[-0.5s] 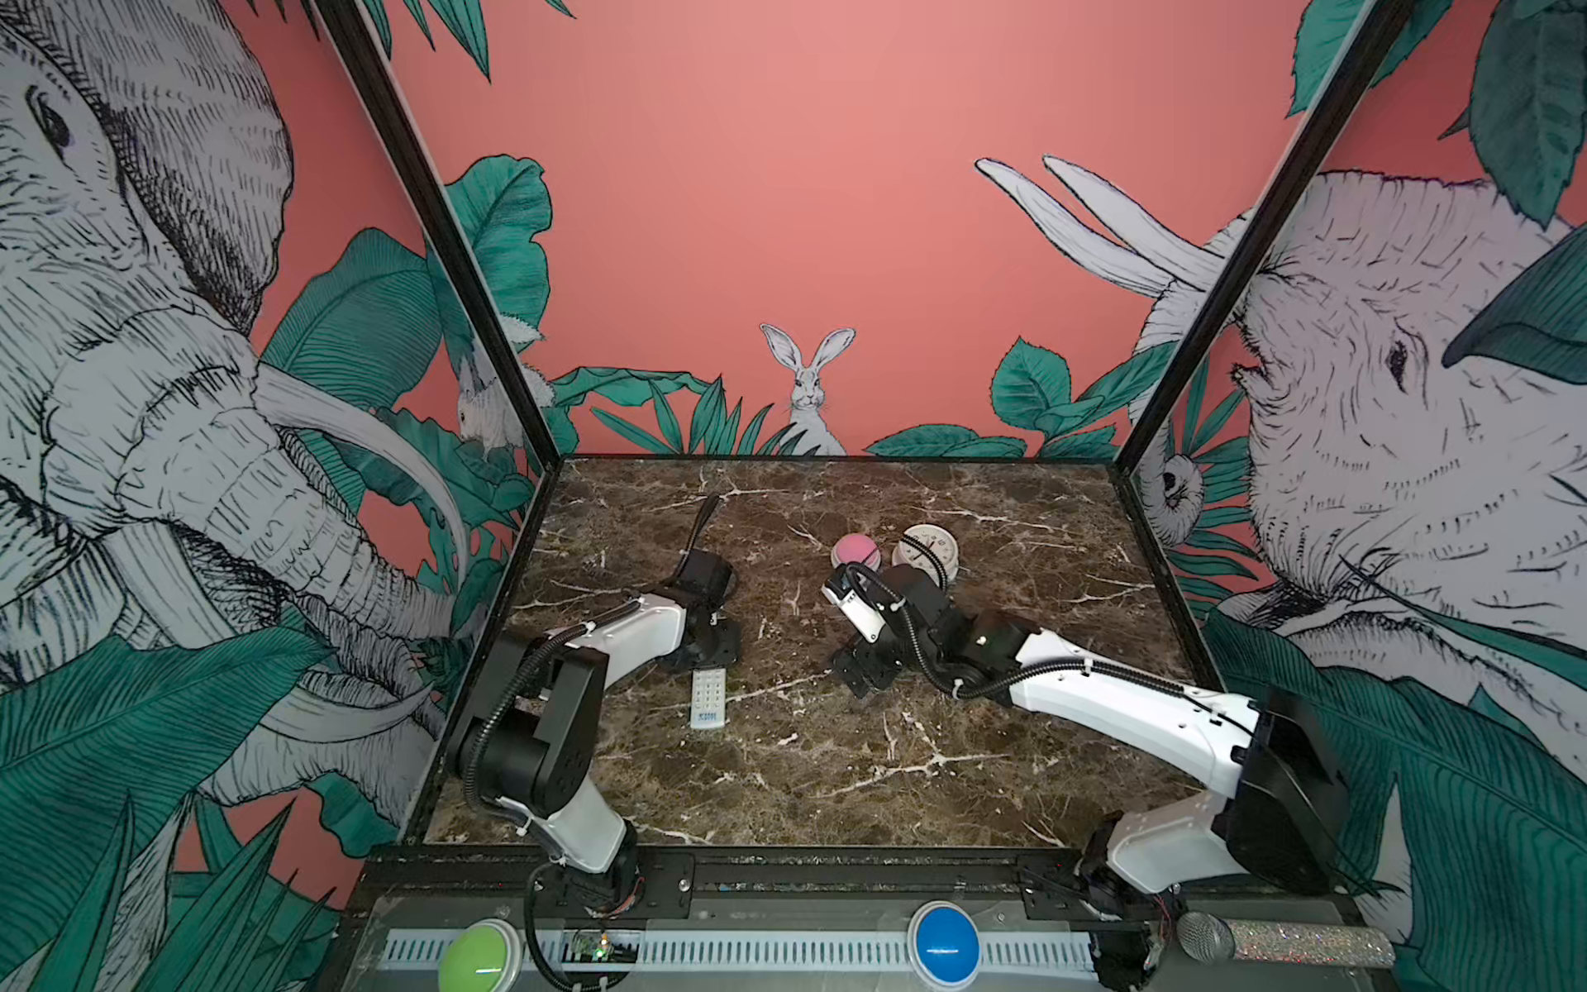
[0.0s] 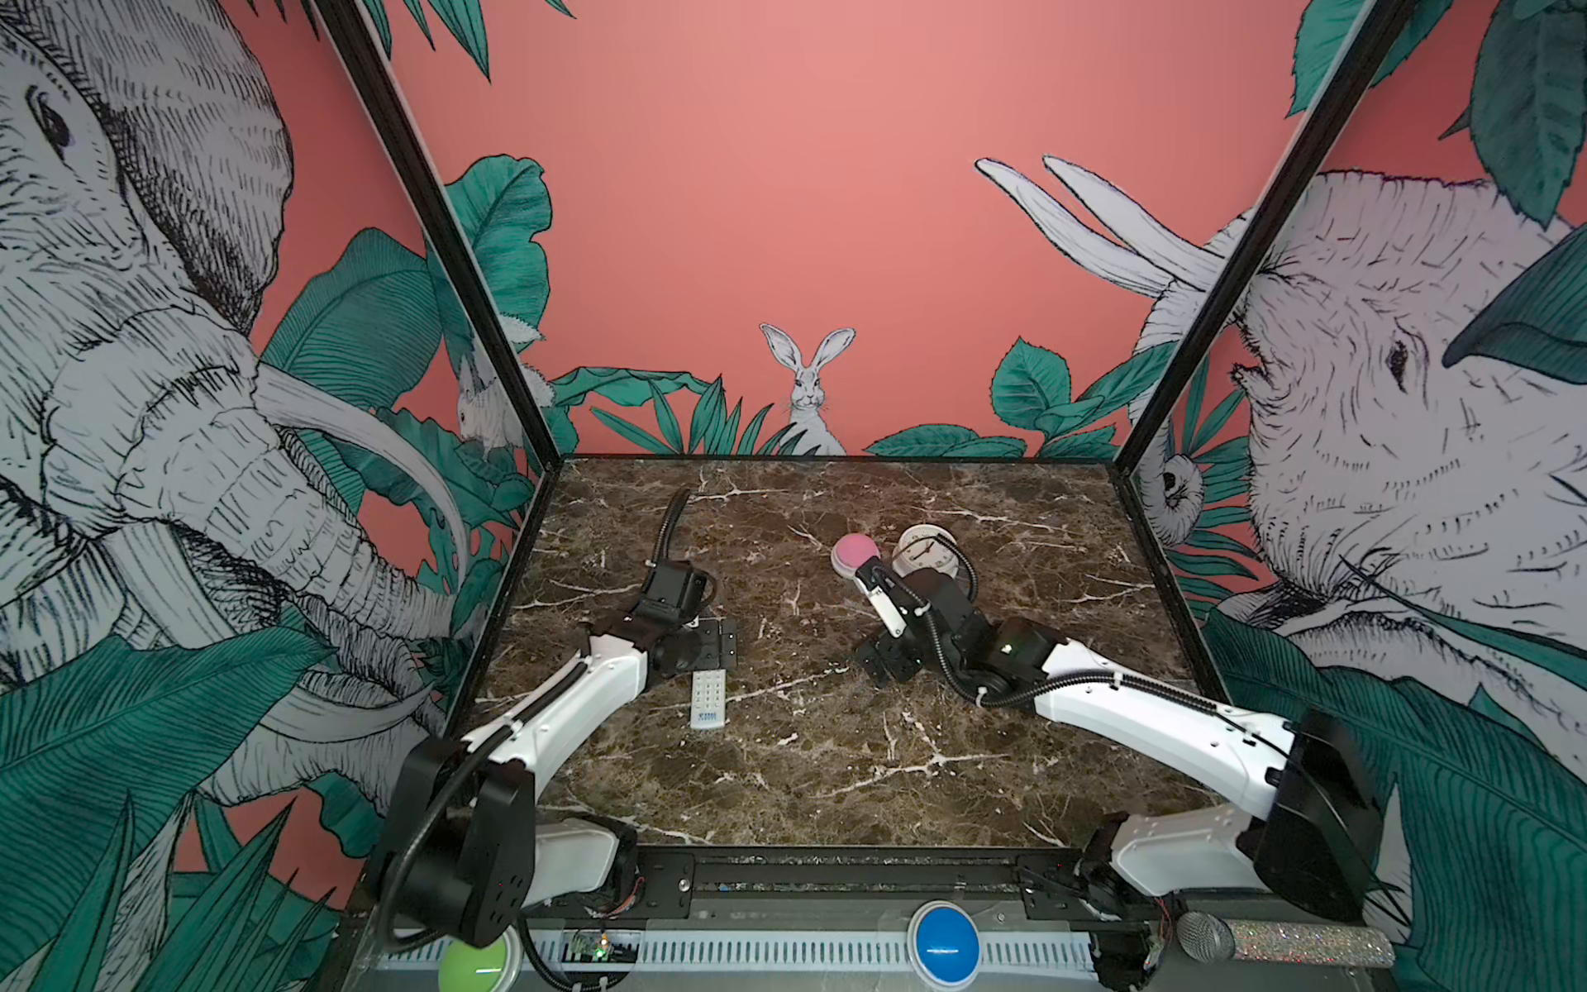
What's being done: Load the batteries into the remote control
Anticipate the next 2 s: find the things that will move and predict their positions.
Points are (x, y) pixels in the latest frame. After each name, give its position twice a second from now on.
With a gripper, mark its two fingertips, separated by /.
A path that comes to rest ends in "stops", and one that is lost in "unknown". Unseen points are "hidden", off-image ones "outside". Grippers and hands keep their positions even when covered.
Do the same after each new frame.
robot's left gripper: (670, 649)/(729, 643) (621, 639)/(687, 632) (579, 642)/(645, 628) (577, 632)/(642, 624) (578, 615)/(640, 605)
robot's right gripper: (857, 642)/(906, 603) (969, 619)/(1035, 607) (1045, 630)/(1114, 639) (1050, 630)/(1115, 637) (1043, 600)/(1106, 610)

